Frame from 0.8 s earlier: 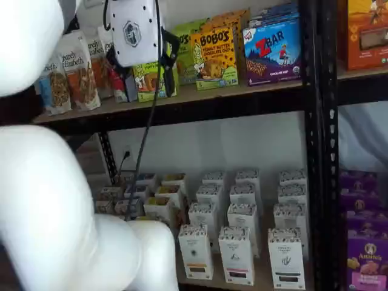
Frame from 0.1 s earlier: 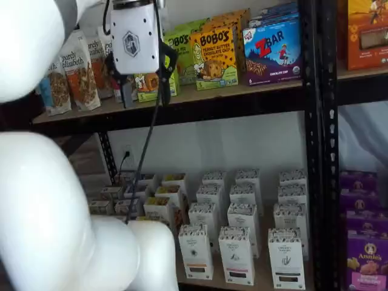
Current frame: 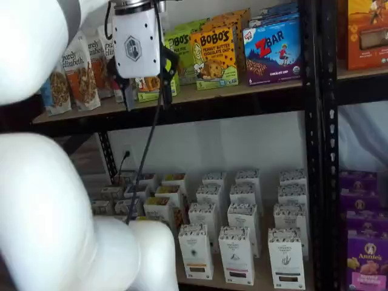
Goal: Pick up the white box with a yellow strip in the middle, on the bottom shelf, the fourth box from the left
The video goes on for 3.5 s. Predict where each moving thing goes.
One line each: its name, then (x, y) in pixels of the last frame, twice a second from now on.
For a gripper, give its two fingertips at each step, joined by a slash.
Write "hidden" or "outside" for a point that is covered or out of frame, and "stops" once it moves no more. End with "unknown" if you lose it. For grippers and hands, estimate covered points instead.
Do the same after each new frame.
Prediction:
gripper: (131, 102)/(166, 101) (144, 126)/(177, 122) (154, 145)/(184, 140) (159, 165)/(186, 162) (162, 184)/(188, 183) (168, 195)/(192, 193) (171, 203)/(194, 202) (177, 213)/(199, 213)

